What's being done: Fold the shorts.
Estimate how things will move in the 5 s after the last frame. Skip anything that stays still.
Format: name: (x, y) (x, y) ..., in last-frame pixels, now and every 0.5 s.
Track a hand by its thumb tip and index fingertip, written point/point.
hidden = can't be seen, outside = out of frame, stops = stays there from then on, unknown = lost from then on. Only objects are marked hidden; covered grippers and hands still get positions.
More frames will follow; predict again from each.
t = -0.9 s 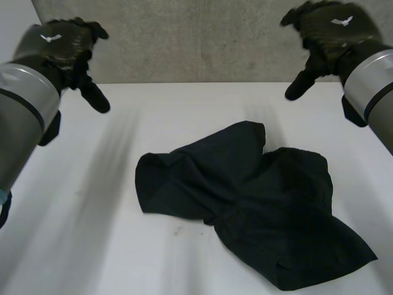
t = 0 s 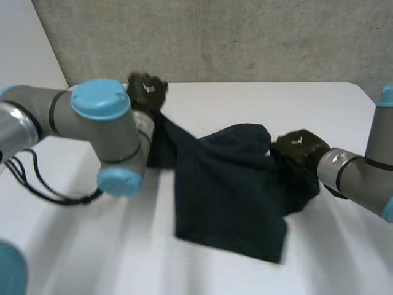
dark shorts: (227, 182) (208, 167) (202, 165) (200, 174) (197, 183) (194, 184) (190, 179) (184, 104) (182, 80) (193, 192) (194, 211)
left robot hand: (156, 112)/(165, 90) (136, 100)/(137, 77) (165, 218)/(161, 167) (158, 190)/(158, 152) (152, 163)/(155, 137) (143, 166)/(148, 145) (132, 191)/(138, 170) outside outside (106, 230)/(111, 207) (109, 154)/(122, 129)
right robot hand: (281, 166)/(272, 153) (257, 163)/(239, 135) (287, 211)/(257, 164) (274, 195)/(252, 162) (262, 179)/(246, 160) (259, 179)/(246, 163) (264, 190)/(249, 169) outside outside (270, 242)/(250, 224) (273, 255)/(252, 235)

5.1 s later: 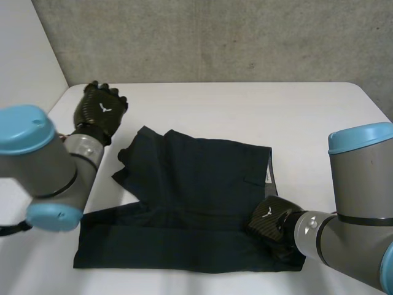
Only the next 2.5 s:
dark shorts: (194, 211) (194, 210) (194, 209) (194, 208) (191, 206) (186, 201)
left robot hand: (111, 130)/(125, 104) (123, 159)/(135, 140) (117, 166)/(125, 142) (119, 168)/(126, 149) (111, 173)/(118, 159) (93, 184)/(99, 168)
right robot hand: (271, 252)/(251, 232) (272, 248)/(251, 226) (272, 248)/(252, 226) (273, 248)/(252, 226) (272, 247)/(252, 224) (272, 246)/(252, 222)

